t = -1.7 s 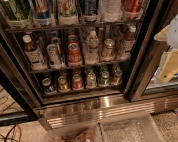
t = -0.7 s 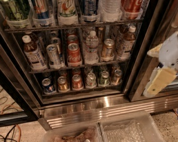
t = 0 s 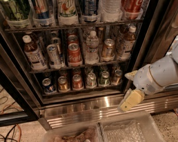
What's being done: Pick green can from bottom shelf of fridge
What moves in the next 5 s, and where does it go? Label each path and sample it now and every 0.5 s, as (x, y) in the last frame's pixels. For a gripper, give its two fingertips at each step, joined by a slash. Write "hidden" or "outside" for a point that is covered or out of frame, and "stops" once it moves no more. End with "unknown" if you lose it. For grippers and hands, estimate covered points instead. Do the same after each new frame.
robot gripper with yellow fingers: (119, 111)/(125, 75) (117, 112)/(123, 75) (111, 120)/(118, 85) (102, 130)/(113, 100) (97, 121)/(114, 98) (96, 117)/(115, 97) (95, 110)/(117, 94) (93, 102)/(117, 92) (89, 101)/(114, 92) (91, 101)/(116, 91) (89, 100)/(114, 91)

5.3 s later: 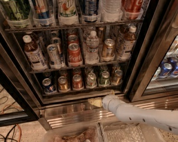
robot gripper with yellow fingers: (88, 100)/(112, 90) (89, 96)/(110, 88) (92, 92)/(109, 85) (96, 87)/(110, 83) (100, 82)/(111, 80) (99, 81)/(110, 79) (98, 80)/(110, 77) (98, 78)/(110, 76) (98, 78)/(111, 75) (98, 79)/(110, 76) (98, 79)/(110, 77)

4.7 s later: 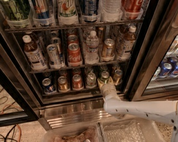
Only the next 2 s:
green soda can: (104, 78) (104, 79) (105, 80) (107, 81) (108, 82)
robot gripper with yellow fingers: (98, 79)/(110, 77) (97, 79)/(110, 77) (98, 81)/(111, 77) (100, 83)/(113, 78) (102, 86)/(115, 79)

